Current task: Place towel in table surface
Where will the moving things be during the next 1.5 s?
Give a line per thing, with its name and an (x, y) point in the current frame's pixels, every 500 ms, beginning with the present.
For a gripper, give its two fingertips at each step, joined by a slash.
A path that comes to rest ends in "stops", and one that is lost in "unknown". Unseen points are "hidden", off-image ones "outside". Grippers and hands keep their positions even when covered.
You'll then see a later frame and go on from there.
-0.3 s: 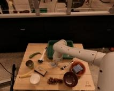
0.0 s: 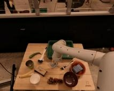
robot's right gripper: (55, 66)/(55, 66) (54, 67)/(54, 66) (56, 68)/(53, 67) (60, 69)/(52, 66)

